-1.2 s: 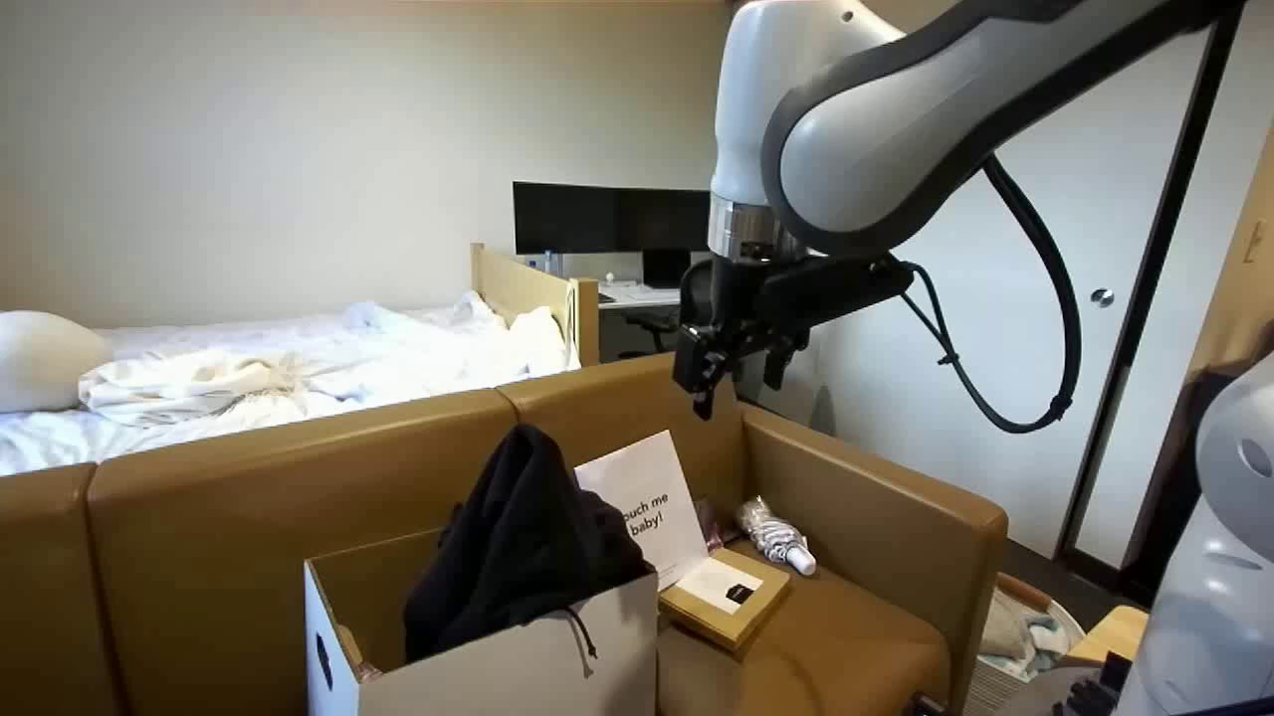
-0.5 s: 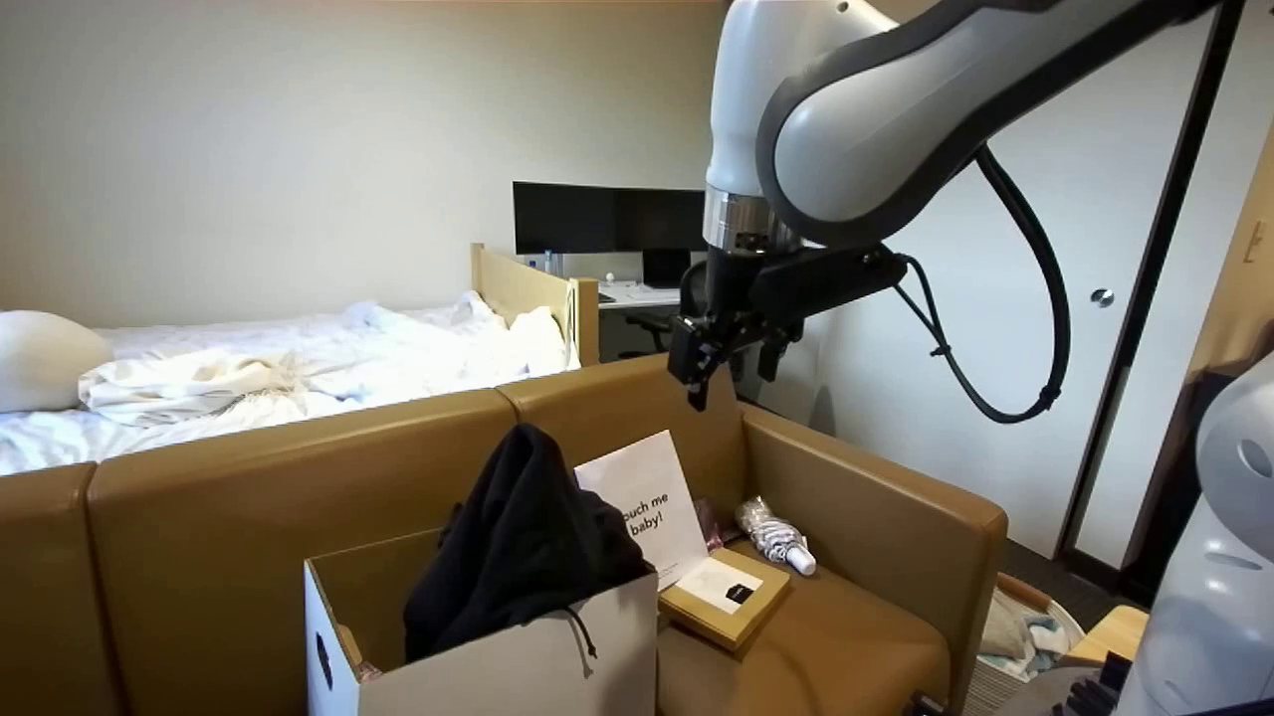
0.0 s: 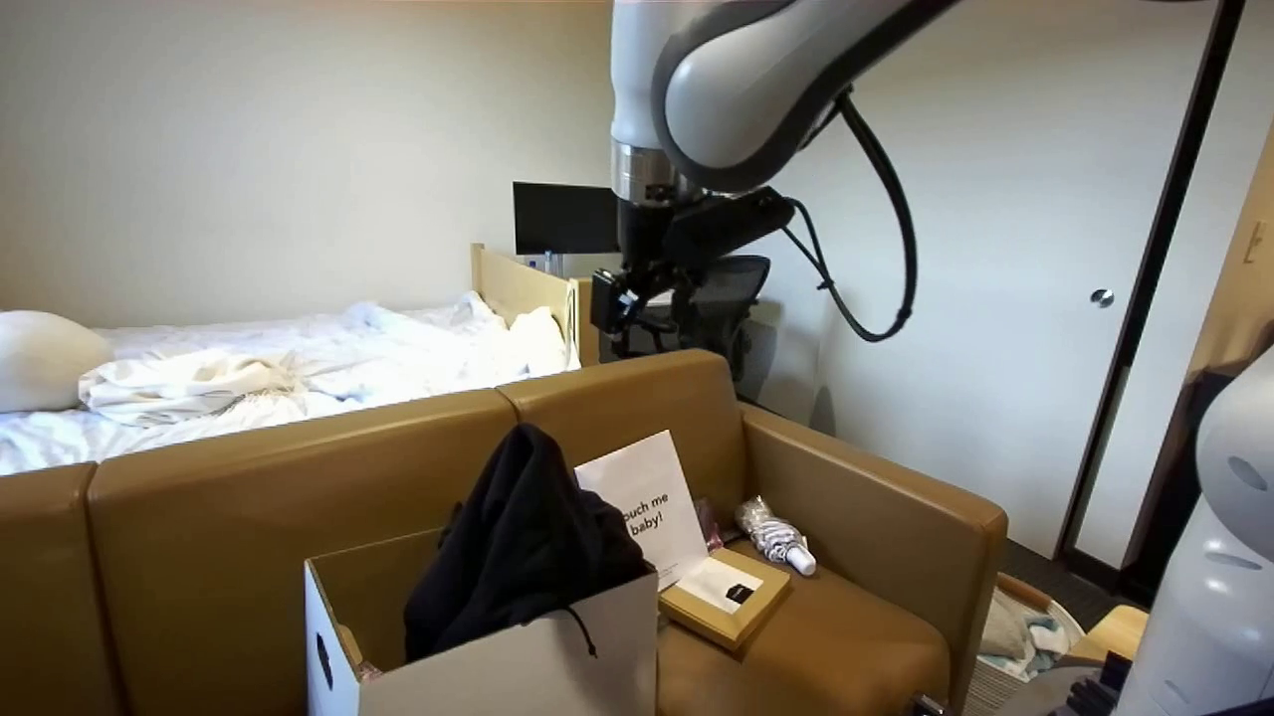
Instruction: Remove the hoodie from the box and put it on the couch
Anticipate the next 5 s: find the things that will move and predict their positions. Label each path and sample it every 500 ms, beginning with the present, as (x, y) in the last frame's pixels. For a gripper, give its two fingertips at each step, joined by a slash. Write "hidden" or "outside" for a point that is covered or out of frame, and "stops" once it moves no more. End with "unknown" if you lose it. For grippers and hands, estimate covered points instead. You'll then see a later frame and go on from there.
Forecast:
black hoodie: (526, 561) (526, 561) (526, 564) (527, 565) (526, 560) (521, 531) (531, 467) (569, 372) (725, 325) (874, 286) (810, 309)
gripper: (675, 324)/(621, 353) (564, 365)/(517, 395) (538, 474)/(496, 513) (552, 495)/(529, 521) (540, 502)/(535, 508) (525, 428)/(521, 432) (534, 294)/(528, 296) (602, 154)/(594, 156) (752, 36)/(743, 37) (907, 21)/(899, 23) (873, 116)/(866, 118)

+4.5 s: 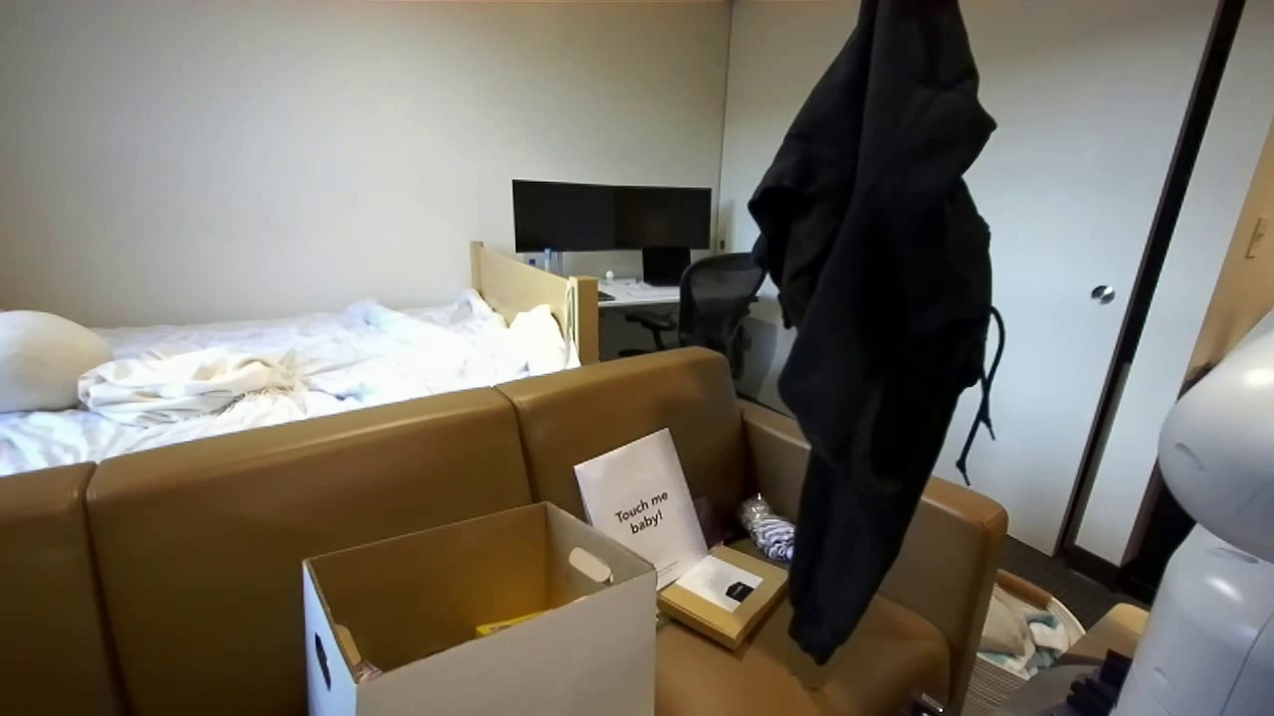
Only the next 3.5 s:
black hoodie: (878, 284) (815, 307) (756, 401) (726, 594) stops
gripper: (902, 16)/(893, 18) (878, 112)/(871, 115) (822, 119)/(806, 126) (822, 87)/(787, 93) (823, 123)/(786, 123) (757, 231)/(724, 240) (733, 315)/(701, 328) (734, 375)/(696, 383)

